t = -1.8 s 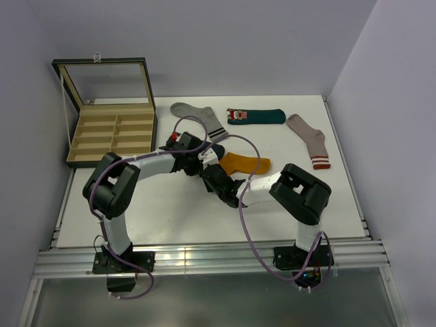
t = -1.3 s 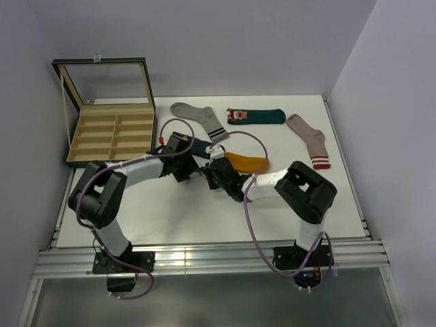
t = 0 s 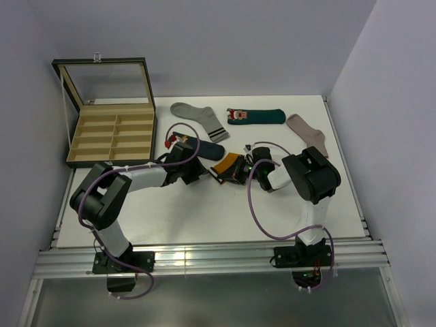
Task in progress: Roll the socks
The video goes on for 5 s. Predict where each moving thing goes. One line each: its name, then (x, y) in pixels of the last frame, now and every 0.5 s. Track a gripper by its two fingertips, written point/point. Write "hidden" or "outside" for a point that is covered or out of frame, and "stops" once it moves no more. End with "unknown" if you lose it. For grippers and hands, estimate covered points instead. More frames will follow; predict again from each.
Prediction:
robot's left gripper: (199, 177)/(207, 171) (204, 172)/(212, 167) (205, 171)/(213, 166) (209, 171)/(211, 170) (209, 171)/(210, 170) (208, 171)/(210, 171) (209, 171)/(210, 170) (210, 170)/(211, 170) (193, 171)/(205, 164) (203, 173)/(214, 167) (208, 173)/(218, 168)

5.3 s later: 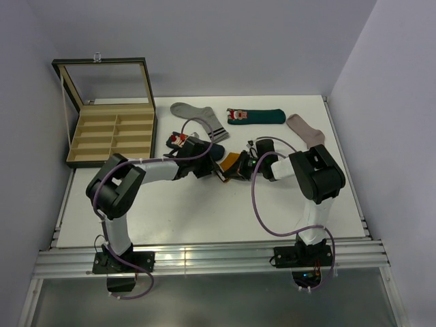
robot's left gripper: (211, 172)/(219, 168) (216, 169)/(221, 166) (215, 169)/(219, 168) (215, 170)/(219, 169) (214, 171)/(218, 169) (213, 171)/(217, 170) (213, 171)/(217, 170) (212, 171)/(216, 170) (206, 170)/(214, 168) (191, 174)/(205, 165) (203, 175)/(215, 168)
robot's right gripper: (224, 175)/(224, 175) (226, 172)/(227, 173) (226, 167)/(230, 167) (220, 170)/(226, 169) (217, 178)/(224, 176) (218, 176)/(225, 174) (215, 179)/(222, 176) (217, 178)/(224, 176) (218, 176)/(218, 176) (216, 178)/(216, 178) (221, 177)/(221, 177)

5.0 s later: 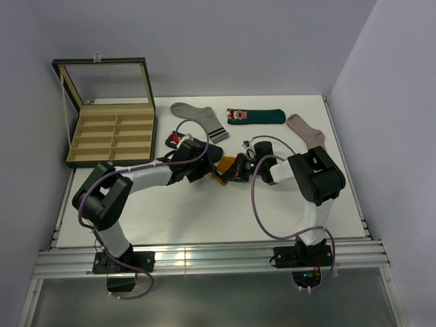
robot's left gripper: (203, 175)/(216, 168) (206, 175)/(218, 169) (211, 172)/(222, 167) (213, 172)/(221, 167) (215, 170)/(221, 167) (216, 169)/(219, 168) (214, 169)/(217, 168) (214, 169)/(217, 169) (213, 169)/(216, 168) (198, 172)/(208, 169) (191, 171)/(206, 162)
robot's right gripper: (222, 177)/(222, 177) (226, 176)/(226, 176) (226, 176)/(226, 176) (227, 175)/(227, 175) (226, 174)/(226, 174) (226, 173)/(231, 174) (219, 176)/(229, 172) (214, 180)/(223, 175) (217, 178)/(221, 176) (212, 179)/(212, 179) (215, 178)/(215, 178)

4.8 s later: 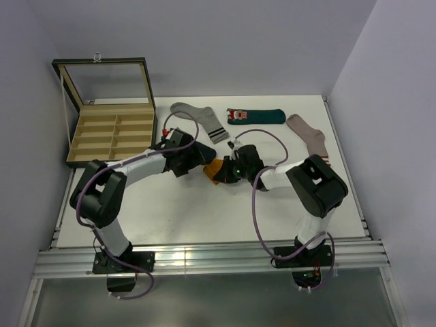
robot's left gripper: (188, 172)/(204, 163) (198, 174)/(212, 167) (205, 175)/(216, 170) (210, 172)/(215, 170) (211, 173)/(211, 173) (209, 174)/(209, 174) (208, 174)/(209, 174) (209, 175)/(209, 174) (209, 175)/(210, 174) (209, 173)/(209, 173) (205, 173)/(209, 171)
robot's right gripper: (215, 178)/(215, 178) (217, 178)/(217, 178) (219, 178)/(219, 178) (219, 178)/(219, 178) (220, 177)/(222, 179) (228, 173)/(230, 174) (224, 168)/(229, 168) (206, 181)/(213, 177) (208, 185)/(215, 180) (208, 183)/(215, 179) (211, 180)/(211, 180)

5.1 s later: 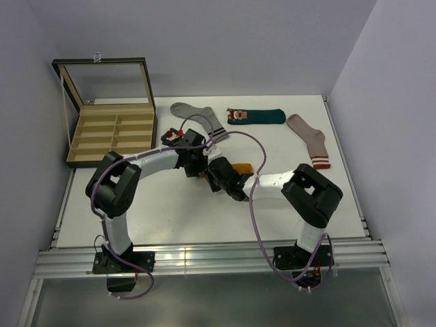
robot's left gripper: (199, 175)/(209, 171) (188, 176)/(202, 167) (196, 182)/(209, 175) (199, 181)/(211, 175) (205, 178)/(211, 175) (208, 177)/(212, 175) (207, 177)/(211, 176) (208, 177)/(212, 176) (208, 177)/(212, 176) (205, 175)/(209, 174) (199, 179)/(208, 174)
robot's right gripper: (210, 181)/(210, 181) (209, 185)/(209, 185) (214, 184)/(214, 184) (214, 184)/(214, 184) (214, 183)/(215, 184) (217, 180)/(222, 181) (210, 183)/(217, 180) (210, 188)/(217, 184) (208, 186)/(216, 182) (208, 182)/(212, 180) (210, 184)/(210, 184)

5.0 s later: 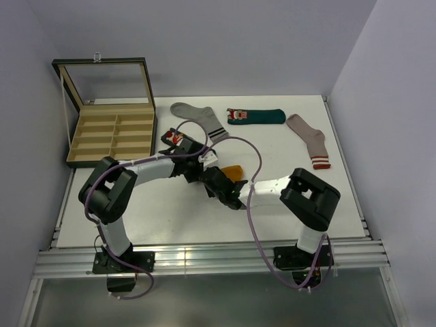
mustard yellow sock: (222, 176) (224, 175) (228, 175) (231, 174) (232, 174) (232, 174) (232, 174) (227, 174) (223, 174) (221, 174) (219, 174)
robot's left gripper: (200, 179)/(208, 175) (194, 181)/(207, 172) (200, 177)/(213, 169) (205, 180)/(217, 173) (208, 178)/(219, 172) (215, 175)/(221, 171) (216, 173)/(220, 171) (207, 174)/(211, 172) (206, 175)/(210, 173) (205, 175)/(209, 173) (195, 177)/(210, 169)
robot's right gripper: (210, 183)/(210, 183) (219, 182)/(219, 182) (223, 181)/(223, 181) (225, 181)/(225, 181) (225, 181)/(225, 181) (226, 180)/(226, 180) (232, 177)/(237, 180) (219, 184)/(226, 183) (207, 183)/(216, 178) (209, 181)/(214, 179) (211, 178)/(211, 178)

